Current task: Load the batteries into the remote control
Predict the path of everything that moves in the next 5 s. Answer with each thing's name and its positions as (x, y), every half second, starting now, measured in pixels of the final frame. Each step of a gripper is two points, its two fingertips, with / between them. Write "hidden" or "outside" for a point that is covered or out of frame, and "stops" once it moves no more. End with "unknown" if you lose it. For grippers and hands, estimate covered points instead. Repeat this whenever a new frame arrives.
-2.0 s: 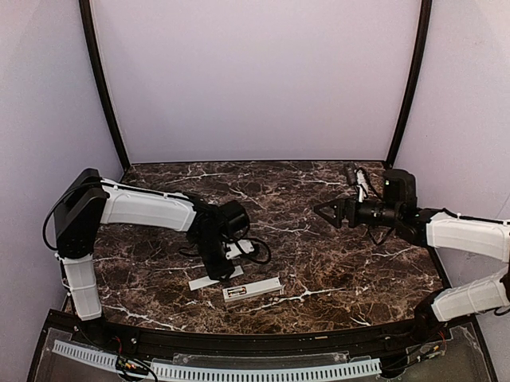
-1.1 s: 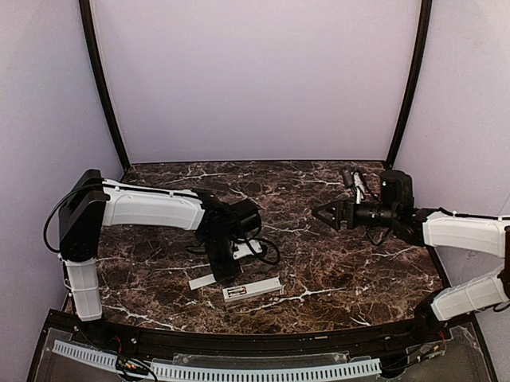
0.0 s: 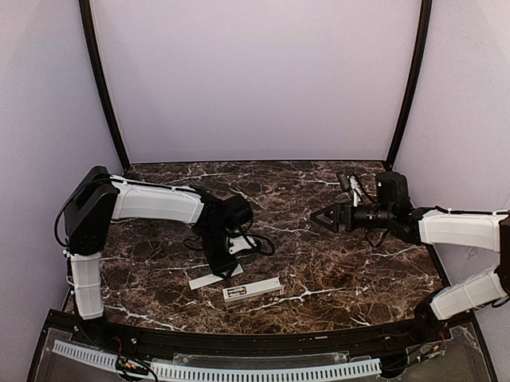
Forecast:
white battery cover: (216, 278) (213, 273) (205, 254) (205, 254) (205, 254) (207, 257) (210, 261) (210, 263) (210, 263) (213, 263) (220, 265)
left gripper: (225, 279)/(229, 275) (225, 277)/(230, 273) (227, 269)/(232, 265) (218, 252)/(222, 249) (218, 254)/(222, 250) (222, 257)/(227, 254) (229, 263)/(234, 259) (218, 248)/(223, 244) (197, 219)/(201, 215) (195, 215)/(198, 211) (194, 213)/(196, 209)
right gripper: (310, 215)/(312, 218) (311, 215)/(312, 218) (309, 215)/(311, 218) (304, 216)/(305, 219) (304, 217)/(305, 220) (304, 217)/(305, 220) (304, 217)/(305, 220) (281, 227)/(283, 230) (242, 243)/(245, 247) (228, 262)/(231, 267) (235, 264)/(238, 268)

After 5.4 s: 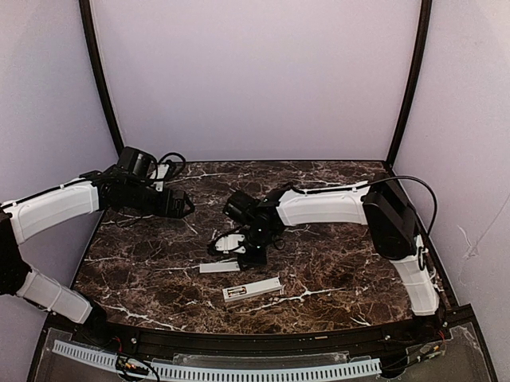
white battery cover: (226, 267) (231, 270) (235, 269) (249, 271) (250, 261) (250, 227) (250, 224) (251, 223) (251, 219) (243, 224) (242, 230)
left gripper: (192, 212)/(194, 208) (194, 220)/(196, 217) (192, 225)/(195, 222) (191, 228)/(194, 225) (193, 237)/(196, 234) (197, 244)/(200, 241) (230, 230)/(234, 226) (236, 231)/(241, 227) (234, 236)/(240, 232) (223, 249)/(228, 245) (216, 260)/(222, 256)
right gripper: (241, 265)/(245, 270) (247, 269)/(251, 274) (250, 269)/(254, 274) (263, 271)/(269, 276) (269, 263)/(275, 267) (269, 262)/(276, 266) (276, 254)/(281, 258) (265, 275)/(270, 279) (259, 292)/(266, 296) (263, 289)/(270, 293) (266, 278)/(273, 282)

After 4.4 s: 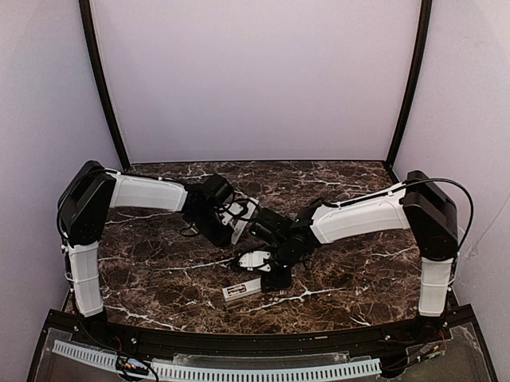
white battery cover: (243, 223) (242, 230) (244, 231) (248, 226) (249, 224) (248, 224) (248, 224) (249, 224) (251, 226) (260, 237) (259, 244)
left gripper: (225, 247)/(229, 243) (215, 261)/(221, 257) (224, 249)/(229, 245) (227, 249)/(232, 244) (230, 244)/(235, 239) (234, 241)/(239, 236) (235, 241)/(240, 236) (234, 242)/(240, 237) (234, 243)/(240, 238) (240, 255)/(245, 250) (230, 256)/(234, 252)
right gripper: (262, 290)/(269, 293) (266, 287)/(273, 291) (267, 213)/(271, 217) (260, 202)/(263, 206) (260, 198)/(264, 202) (260, 199)/(264, 203) (259, 201)/(262, 204) (260, 203)/(263, 206) (264, 207)/(267, 210) (274, 221)/(278, 224) (277, 231)/(281, 235)

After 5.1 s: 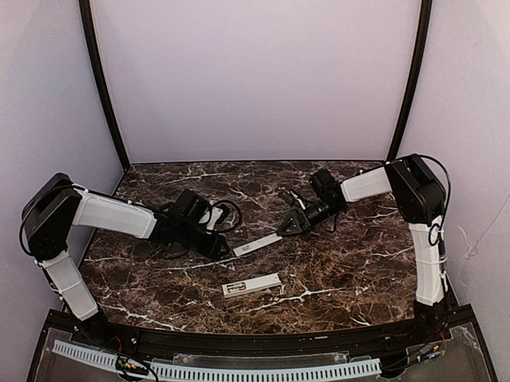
left gripper: (226, 255)/(230, 251) (228, 257)/(232, 253) (228, 258)/(232, 252) (229, 258)/(233, 252) (230, 258)/(234, 253) (231, 258)/(236, 253) (234, 257)/(238, 251) (236, 256)/(240, 249) (233, 253)/(237, 247) (232, 250)/(236, 245) (237, 247)/(241, 243)
right gripper: (277, 232)/(280, 236) (277, 236)/(281, 240) (278, 237)/(282, 242) (278, 237)/(282, 242) (278, 235)/(282, 240) (280, 233)/(284, 237) (281, 232)/(284, 236) (281, 232)/(284, 236) (282, 233)/(285, 237) (284, 234)/(287, 238) (287, 234)/(290, 238)

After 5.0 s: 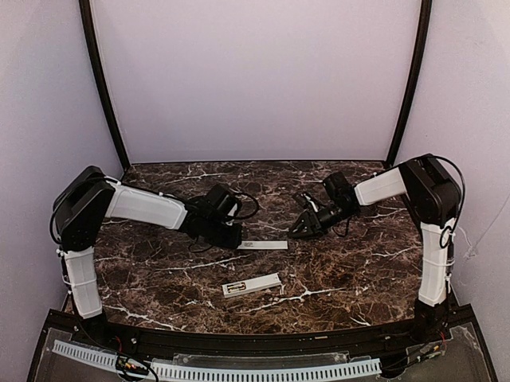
left gripper: (237, 247)/(241, 243) (237, 247)/(241, 241) (234, 250)/(238, 244) (231, 256)/(235, 251) (232, 258)/(237, 252) (231, 259)/(236, 253) (230, 259)/(235, 253) (227, 256)/(231, 251) (225, 253)/(229, 249) (234, 250)/(237, 246) (233, 253)/(237, 249)
right gripper: (287, 234)/(290, 238) (288, 235)/(291, 239) (288, 236)/(291, 240) (288, 236)/(292, 240) (288, 236)/(292, 240) (288, 236)/(291, 240) (288, 236)/(291, 240) (288, 237)/(291, 241) (286, 238)/(289, 242) (279, 242)/(282, 246) (278, 242)/(282, 246)

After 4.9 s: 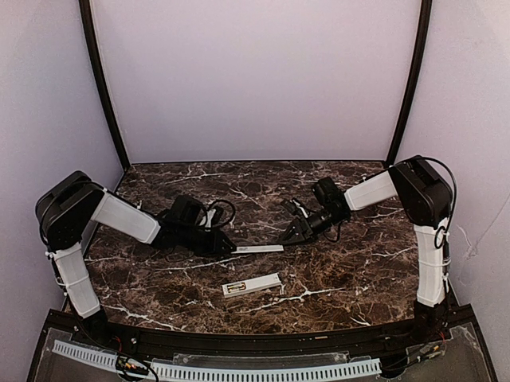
white battery cover: (257, 250) (258, 253) (263, 260) (269, 266) (271, 271) (271, 271) (271, 271) (270, 269) (268, 269) stops
left gripper: (233, 252)/(237, 248) (234, 256)/(237, 253) (239, 260)/(242, 257) (246, 268)/(249, 264) (242, 259)/(245, 255) (238, 260)/(242, 257) (240, 266)/(243, 262) (241, 268)/(244, 263) stops
right gripper: (278, 242)/(281, 246) (280, 244)/(283, 248) (286, 253)/(289, 256) (291, 263)/(294, 266) (293, 254)/(297, 258) (297, 262)/(301, 265) (296, 267)/(301, 271) (295, 270)/(300, 273) stops

